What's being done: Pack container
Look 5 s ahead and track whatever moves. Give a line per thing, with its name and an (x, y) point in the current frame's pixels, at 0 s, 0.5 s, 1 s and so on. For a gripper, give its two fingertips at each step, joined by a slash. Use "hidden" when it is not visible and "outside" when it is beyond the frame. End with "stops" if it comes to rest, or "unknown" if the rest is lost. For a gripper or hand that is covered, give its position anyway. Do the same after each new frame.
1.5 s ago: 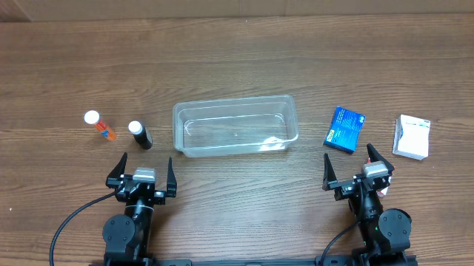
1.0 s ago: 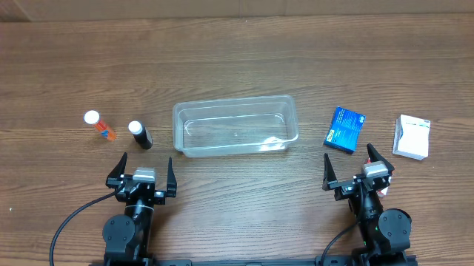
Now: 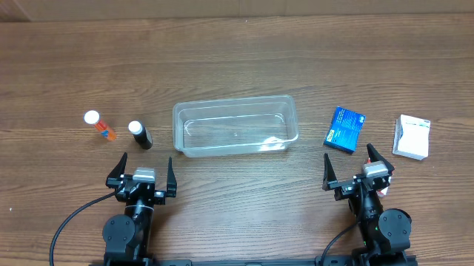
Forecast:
dark bottle with white cap: (141, 135) (141, 135) (141, 135) (141, 135) (141, 135) hidden hidden hidden (144, 135) (155, 98) (186, 113)
robot's left gripper: (127, 155)/(168, 159) (127, 155)/(168, 159) (127, 155)/(168, 159) (117, 152)/(159, 151) (115, 141)/(159, 137) (120, 141)/(159, 130) (120, 136)/(154, 122) (131, 138)/(152, 129) (137, 136)/(145, 132) (142, 95)/(150, 92) (190, 111)/(199, 111)
robot's right gripper: (326, 155)/(367, 146) (327, 155)/(367, 146) (326, 155)/(366, 146) (333, 150)/(373, 146) (325, 140)/(364, 138) (342, 130)/(381, 139) (346, 128)/(384, 140) stops

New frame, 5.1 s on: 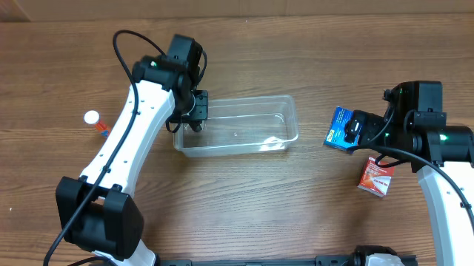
orange tube with white cap: (100, 126) (100, 126) (100, 126) (100, 126) (100, 126) (100, 126) (100, 126) (100, 127) (101, 126) (117, 126) (151, 130)
robot's left gripper: (189, 117)/(197, 117) (189, 122)/(198, 122) (184, 123)/(202, 123) (176, 97)/(206, 97) (75, 113)/(120, 94) (66, 128)/(101, 107) (82, 138)/(114, 119) (90, 131)/(107, 121) (97, 131)/(104, 127) (114, 107)/(122, 103) (175, 116)/(184, 116)

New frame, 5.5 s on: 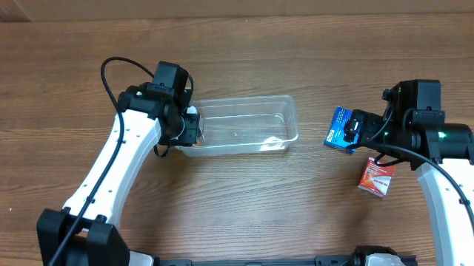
clear plastic container: (236, 126) (236, 126) (236, 126) (231, 128) (225, 131) stops
orange tube with white cap: (184, 134) (186, 134) (185, 133) (180, 134) (174, 134) stops
robot's left gripper: (181, 138)/(189, 138) (183, 141)/(190, 141) (181, 132)/(189, 132) (181, 137)/(189, 137) (168, 136)/(204, 137) (165, 106)/(204, 106) (102, 84)/(149, 74) (63, 95)/(107, 75) stops
robot's right gripper: (346, 128)/(383, 140) (346, 128)/(383, 140) (346, 128)/(383, 140) (346, 128)/(383, 140) (346, 128)/(383, 140) (346, 128)/(383, 140) (343, 130)/(380, 142) (337, 112)/(371, 124) (330, 126)/(362, 137) (329, 129)/(359, 139) (332, 130)/(356, 138)

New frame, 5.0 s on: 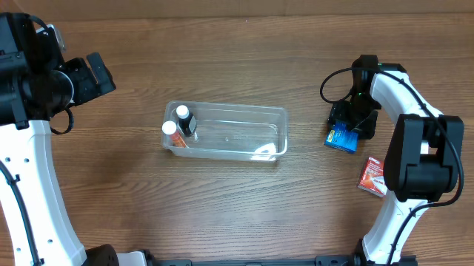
blue box: (344, 129) (346, 130) (300, 111) (265, 122) (259, 128) (260, 129) (264, 132) (265, 135) (265, 136) stops
robot's right gripper: (332, 130)/(356, 138) (333, 128)/(356, 137) (290, 105)/(319, 106) (248, 127)/(274, 125) (246, 132)/(271, 130) (247, 132)/(271, 131) (250, 132)/(274, 132) (251, 138)/(277, 137) (249, 141)/(284, 140) (278, 142)/(314, 141) (284, 174)/(286, 174)

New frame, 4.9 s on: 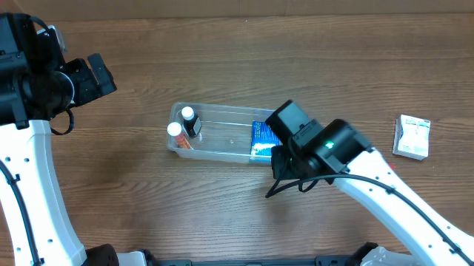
robot's right gripper: (284, 168)/(288, 168) (280, 179)/(281, 179) (276, 172)/(277, 172) (293, 157)/(294, 157) (301, 155)/(306, 156) (381, 88)/(414, 109) (419, 112)/(453, 131) (418, 104)/(454, 118) (405, 117)/(439, 129) (397, 128)/(430, 140) (394, 134)/(427, 146)

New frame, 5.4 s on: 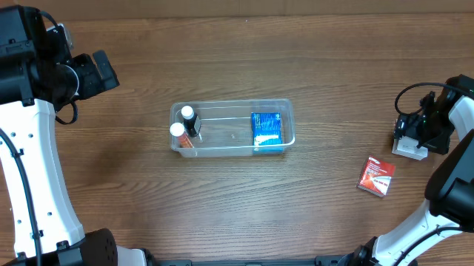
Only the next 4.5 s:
white box: (412, 137) (410, 137) (394, 108) (324, 87) (252, 98) (233, 126) (232, 128) stops
robot's right gripper: (395, 138)/(423, 148) (397, 139)/(421, 147) (380, 116)/(404, 121) (302, 76)/(330, 74) (237, 106)/(264, 106) (220, 130)/(245, 129) (217, 132)/(249, 130) (255, 102)/(293, 105) (375, 105)/(411, 126) (367, 154)/(398, 173)

